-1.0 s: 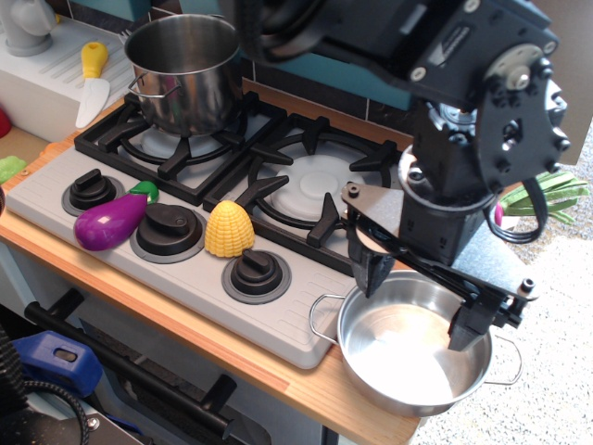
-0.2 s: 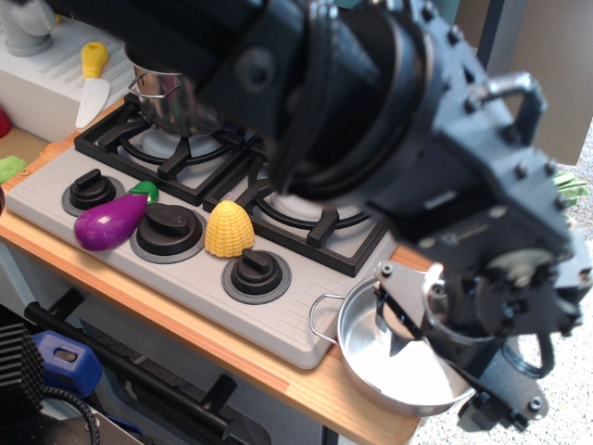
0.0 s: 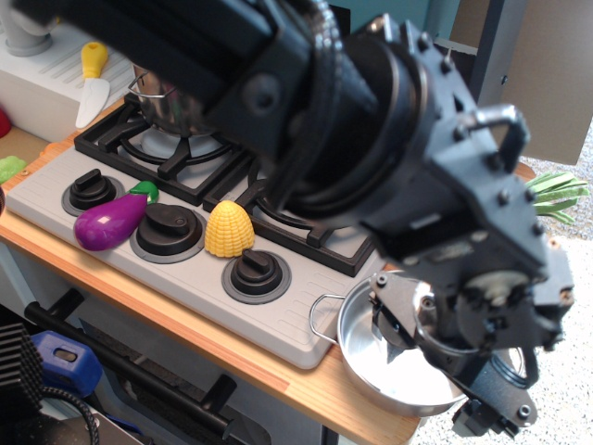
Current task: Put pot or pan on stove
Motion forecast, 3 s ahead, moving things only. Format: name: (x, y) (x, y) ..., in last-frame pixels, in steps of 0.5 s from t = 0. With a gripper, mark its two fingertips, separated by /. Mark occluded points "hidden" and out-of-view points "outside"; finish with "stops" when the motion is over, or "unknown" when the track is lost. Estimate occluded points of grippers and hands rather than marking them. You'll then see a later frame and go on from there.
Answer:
shallow steel pan: (414, 343) (413, 340) (415, 330) (397, 307) (369, 222) (336, 177) (318, 159)
black robot gripper: (388, 363)/(456, 432) (396, 379)/(447, 432) (423, 385)/(449, 413) (431, 361)/(447, 379) (395, 284)/(405, 301) (360, 233)/(364, 249) (336, 210)/(338, 225)

